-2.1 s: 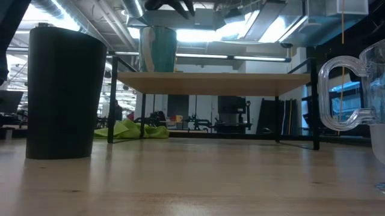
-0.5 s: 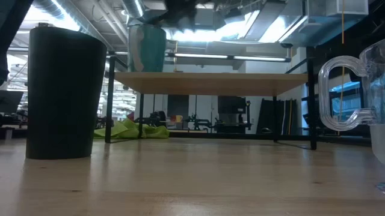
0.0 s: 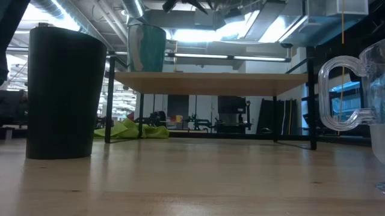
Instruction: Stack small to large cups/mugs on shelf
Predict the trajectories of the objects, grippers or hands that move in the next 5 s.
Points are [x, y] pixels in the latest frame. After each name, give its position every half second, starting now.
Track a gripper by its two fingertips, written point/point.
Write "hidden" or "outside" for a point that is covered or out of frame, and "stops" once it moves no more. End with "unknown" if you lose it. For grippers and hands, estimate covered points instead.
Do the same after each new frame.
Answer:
robot's left gripper: [208, 13]/[212, 9] outside outside outside outside outside outside outside outside outside outside

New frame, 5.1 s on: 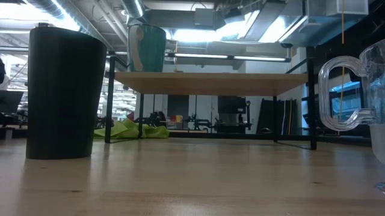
robot's left gripper: outside outside outside outside outside outside outside outside outside [137, 12]/[139, 11] [134, 23]/[135, 22]

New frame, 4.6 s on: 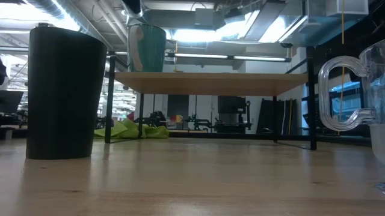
robot's left gripper: [137, 13]/[138, 13] [134, 23]/[135, 22] [136, 20]/[137, 19] [134, 24]/[137, 21] [131, 34]/[134, 30] [133, 41]/[137, 38] [136, 41]/[140, 37] [140, 48]/[144, 44] [136, 45]/[140, 42] [142, 39]/[143, 39] [141, 41]/[143, 39]

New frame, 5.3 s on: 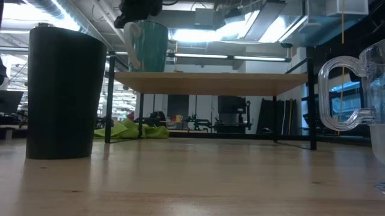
teal mug with white handle: [147, 47] [147, 47] [157, 49] [169, 47] [184, 47] [186, 44] [183, 43] [183, 45] [183, 48] stops
robot's left gripper: [141, 43]/[143, 41] [142, 45]/[144, 44] [150, 46]/[150, 45] [166, 40]/[166, 39] [178, 45]/[179, 45] [174, 40]/[174, 39] [172, 37]/[173, 37] [173, 36]/[174, 36] [175, 40]/[175, 40] [173, 41]/[174, 40] [175, 47]/[175, 46]

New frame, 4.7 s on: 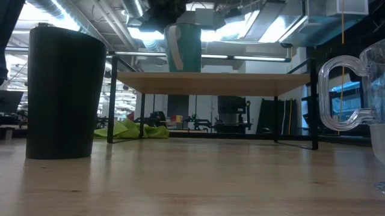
robot's left gripper: [173, 44]/[174, 43] [175, 47]/[176, 46] [174, 43]/[176, 41] [161, 28]/[163, 26] [157, 21]/[157, 21] [168, 35]/[168, 35] [173, 33]/[173, 33] [160, 37]/[160, 37] [118, 2]/outside [70, 1]/outside [65, 22]/[74, 14]

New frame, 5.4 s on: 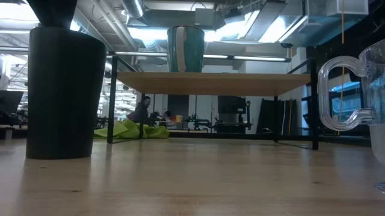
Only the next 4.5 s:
tall black cup: [64, 92] [64, 92] [64, 92] [64, 92] [64, 92] [66, 92] [89, 67] [132, 29] [145, 34] [146, 39]
robot's left gripper: [52, 36]/[62, 30] [49, 45]/[60, 39] [56, 45]/[65, 38] [48, 54]/[57, 49] [55, 53]/[60, 50] [61, 61]/[63, 59] [75, 42]/[75, 42] [127, 7]/[127, 7] [135, 22]/[135, 22] [136, 27]/[136, 27]

